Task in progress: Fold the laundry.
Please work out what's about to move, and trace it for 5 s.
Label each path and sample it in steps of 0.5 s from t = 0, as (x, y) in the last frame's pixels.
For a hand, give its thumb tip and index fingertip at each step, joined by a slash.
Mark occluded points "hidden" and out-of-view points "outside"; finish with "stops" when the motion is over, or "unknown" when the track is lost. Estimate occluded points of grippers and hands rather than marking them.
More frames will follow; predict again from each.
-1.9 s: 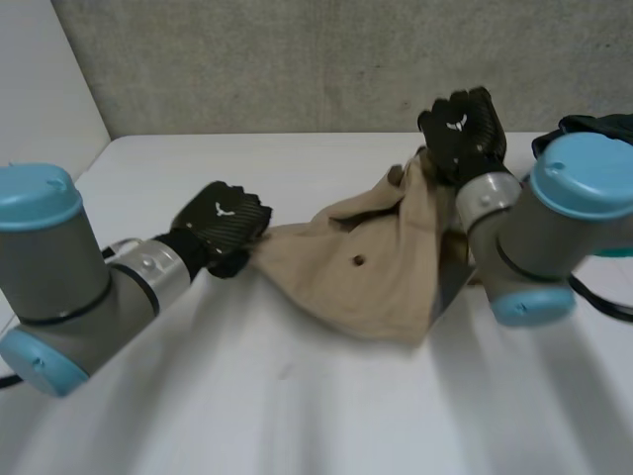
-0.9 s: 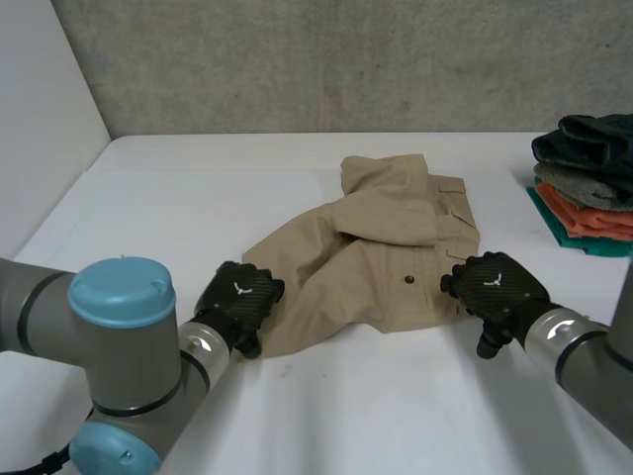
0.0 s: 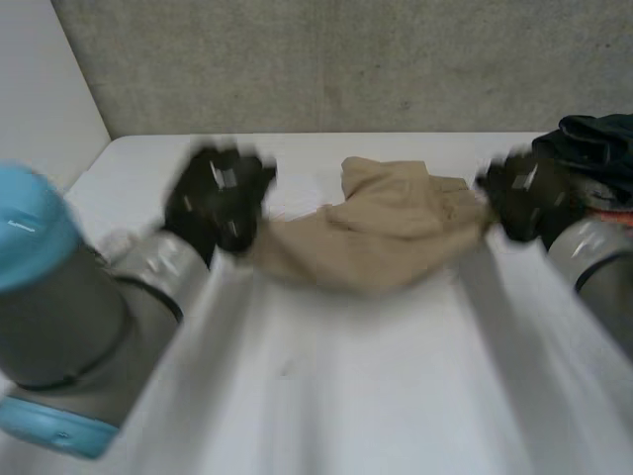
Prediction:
khaki shorts: (376, 230) (366, 193) (361, 301) (361, 308) (361, 305) (361, 298) (360, 290) (361, 283) (362, 275) (358, 257) (351, 238)
left robot hand: (243, 242)/(268, 182) outside (243, 212)/(263, 125) (244, 360)/(278, 277) (249, 446)/(285, 371) (250, 430)/(284, 362) (251, 413)/(282, 353) (254, 364)/(280, 309) (261, 291)/(281, 238) (265, 238)/(284, 177) (262, 210)/(284, 128)
right robot hand: (507, 232)/(482, 185) outside (482, 229)/(461, 154) (504, 339)/(460, 277) (515, 386)/(469, 335) (521, 365)/(481, 321) (527, 343)/(492, 308) (524, 324)/(495, 293) (510, 303)/(483, 271) (484, 254)/(458, 207) (460, 234)/(437, 171)

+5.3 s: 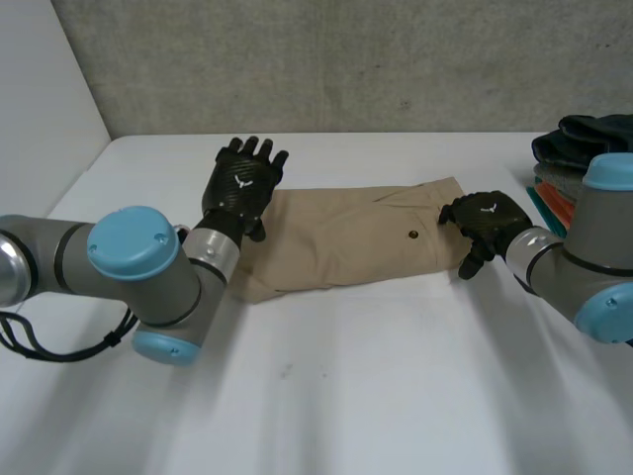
khaki shorts: (351, 238) (375, 250) (450, 290) (408, 293) (393, 293) (392, 293) (388, 295) (380, 295) (390, 243) (472, 195) (570, 151)
left robot hand: (260, 237)/(285, 153) (258, 249)/(282, 161) (250, 239)/(275, 138) (286, 209)/(313, 104) (328, 263)/(355, 171) (360, 287)/(404, 196) (383, 255)/(455, 146) (395, 266)/(473, 151) (388, 240)/(465, 122) (389, 233)/(466, 112) (393, 233)/(470, 111)
right robot hand: (464, 275)/(442, 219) (505, 260)/(488, 230) (592, 295)/(560, 247) (459, 283)/(420, 198) (430, 291)/(399, 205) (447, 326)/(415, 243) (448, 368)/(403, 276) (428, 351)/(396, 272) (429, 257)/(411, 200) outside outside

